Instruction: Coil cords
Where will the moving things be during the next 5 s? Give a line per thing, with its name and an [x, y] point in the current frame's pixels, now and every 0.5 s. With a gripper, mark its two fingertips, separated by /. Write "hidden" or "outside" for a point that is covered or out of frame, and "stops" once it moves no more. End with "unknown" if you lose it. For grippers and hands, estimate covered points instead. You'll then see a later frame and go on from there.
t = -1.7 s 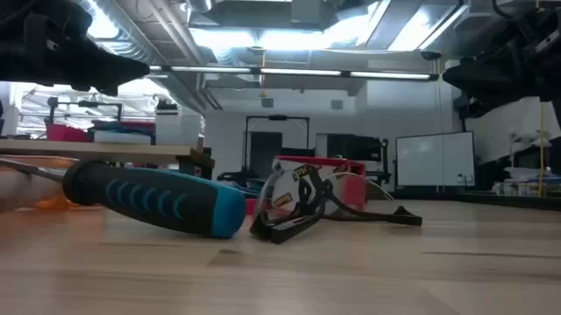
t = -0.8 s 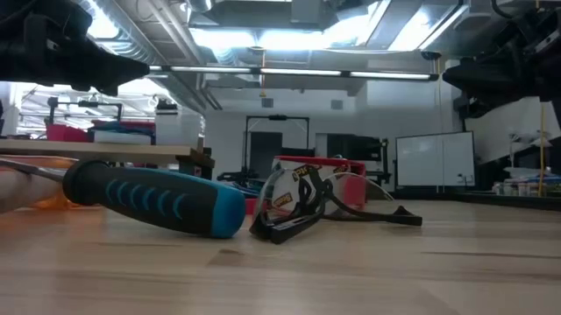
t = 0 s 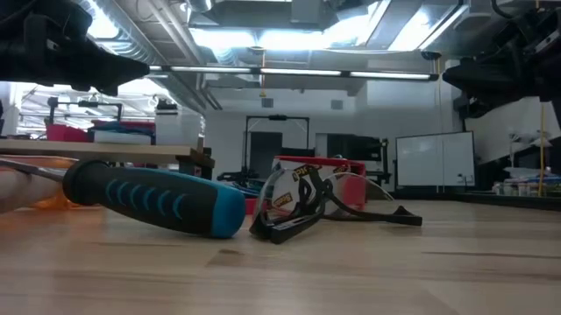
gray wire spool: [255, 187] [255, 187] [255, 187] [255, 187] [255, 187] [255, 187] [265, 178] [278, 166] [291, 155] [307, 109] [323, 65]
green cord: [254, 185] [254, 185] [254, 185] [254, 185] [254, 185] [254, 185] [266, 177] [282, 167] [297, 157] [319, 120] [345, 85]
robot's left gripper: [148, 72]/[147, 71] [149, 52]/[147, 50] [153, 39]/[152, 34] [191, 77]/[192, 59] [240, 142]/[252, 127] [238, 169]/[253, 155] [247, 192]/[263, 177] [270, 189]/[277, 182] [287, 156]/[287, 156] [299, 79]/[299, 78] [312, 50]/[312, 50]
robot's right gripper: [445, 78]/[442, 81] [444, 70]/[441, 73] [443, 71]/[440, 74] [441, 70]/[436, 79] [438, 76]/[433, 95] [436, 89]/[432, 106] [434, 93]/[430, 110] [434, 93]/[430, 110] [434, 92]/[430, 109] [433, 66]/[427, 83] [428, 73]/[424, 86]

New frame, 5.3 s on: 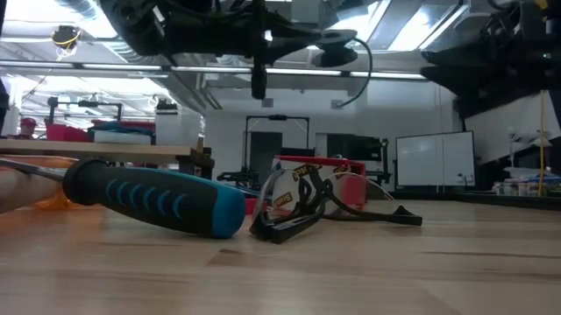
gray wire spool: [334, 48] [337, 47] [340, 46] [339, 48] [337, 52] [334, 36] [330, 7] [323, 25] [311, 61] [291, 92] [285, 73]
green cord: [361, 70] [363, 69] [365, 68] [358, 57] [348, 42] [339, 50] [330, 71] [342, 90] [368, 110] [372, 111] [341, 87]
robot's left gripper: [320, 39]/[320, 39] [323, 37]/[323, 37] [325, 34]/[325, 34] [322, 53]/[322, 53] [320, 63]/[320, 63] [328, 1]/[328, 1] outside [306, 37]/[306, 37] [306, 39]/[306, 39] [275, 92]/[275, 92] [282, 37]/[282, 37]
robot's right gripper: [424, 63]/[418, 75] [397, 67]/[391, 77] [355, 73]/[353, 79] [358, 84]/[358, 85] [354, 48]/[354, 49] [317, 75]/[317, 76] [315, 104]/[315, 104] [364, 127]/[364, 127] [368, 125]/[368, 126] [408, 136]/[408, 136] [355, 87]/[355, 87]

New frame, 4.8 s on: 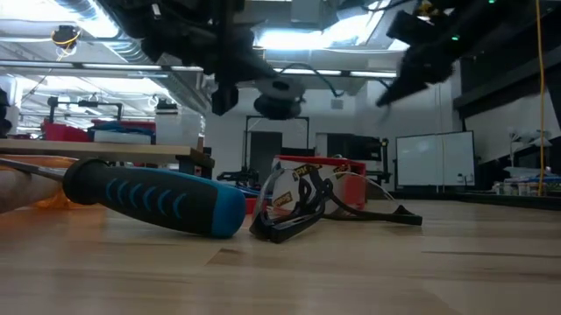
gray wire spool: [280, 98] [294, 37] [306, 8] [301, 45] [274, 73] [244, 45] hidden hidden hidden [273, 99] [252, 78]
green cord: [343, 94] [338, 77] [354, 76] [387, 102] [379, 107] [341, 78] [330, 67] [328, 74] [327, 91] [336, 124] [334, 126]
robot's left gripper: [276, 75]/[276, 75] outside outside [299, 16]/[299, 16] [272, 59]/[272, 59] [242, 4]/[242, 4] outside outside outside [284, 46]/[284, 46] [250, 63]/[250, 63]
robot's right gripper: [376, 106]/[376, 106] [340, 89]/[340, 89] [349, 112]/[348, 112] [447, 162]/[447, 162] [433, 168]/[433, 168] [337, 116]/[337, 116] [333, 106]/[333, 106] [343, 141]/[343, 141] [351, 176]/[351, 176] [387, 180]/[387, 181] [369, 169]/[369, 169]

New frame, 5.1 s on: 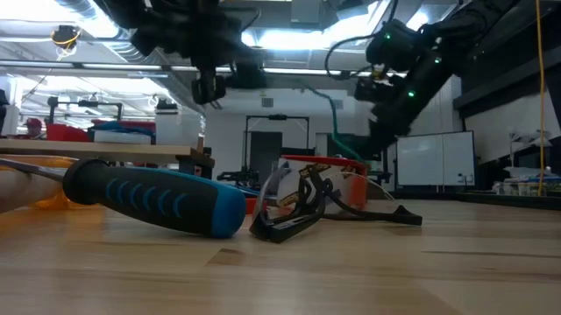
gray wire spool: [245, 71] [240, 8] hidden hidden [277, 45] [243, 89] hidden hidden hidden hidden hidden
green cord: [331, 121] [319, 88] [331, 90] [366, 105] [376, 119] [333, 134] [340, 125] [364, 111] [357, 103] [330, 102] [300, 121]
robot's left gripper: [246, 48]/[246, 48] outside outside outside [275, 8]/[275, 8] [239, 83]/[239, 83] [213, 0]/[213, 0] outside outside outside outside
robot's right gripper: [357, 160]/[357, 160] [323, 116]/[323, 116] [344, 149]/[344, 149] [390, 181]/[390, 181] [448, 193]/[448, 193] [430, 191]/[430, 191] [365, 164]/[365, 164] [383, 171]/[384, 171] [410, 187]/[411, 187] [393, 184]/[394, 184] [380, 177]/[385, 178]

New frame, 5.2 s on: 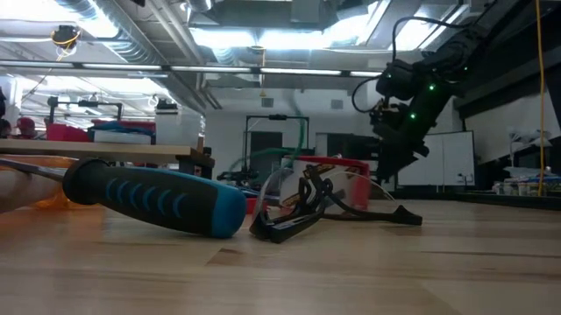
gray wire spool: hidden [262, 0] [266, 1] [267, 2] [267, 2] [268, 2] [264, 9] [256, 22] [255, 26] stops
robot's right gripper: [376, 175]/[382, 176] [336, 126]/[337, 136] [308, 73]/[305, 85] [297, 42]/[294, 54] [297, 15]/[292, 29] [277, 1]/[272, 17] [275, 24]/[273, 30] [289, 47]/[286, 56] [293, 40]/[288, 62] [288, 35]/[284, 58] [286, 25]/[281, 48]

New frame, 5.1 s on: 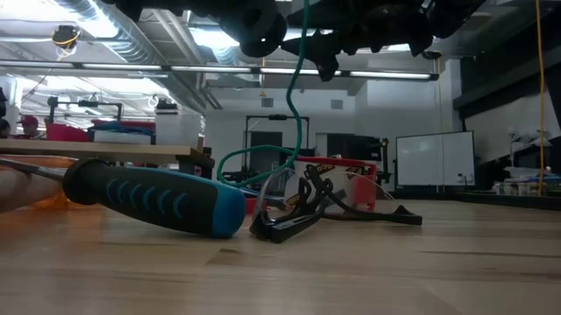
gray wire spool: [257, 28] [257, 30] [257, 29] [257, 28] [259, 27] [261, 18] [264, 10] [267, 1] hidden hidden hidden
green cord: [282, 132] [282, 132] [282, 132] [282, 132] [288, 125] [299, 119] [311, 113] [323, 107] [349, 103] stops
robot's left gripper: outside outside outside outside outside outside [293, 6]/[294, 2] outside outside outside outside
robot's right gripper: [289, 23]/[283, 47] [290, 29]/[284, 53] [282, 7]/[276, 32] [268, 21]/[263, 43] [267, 32]/[266, 34] [285, 25]/[285, 25] outside outside outside outside outside

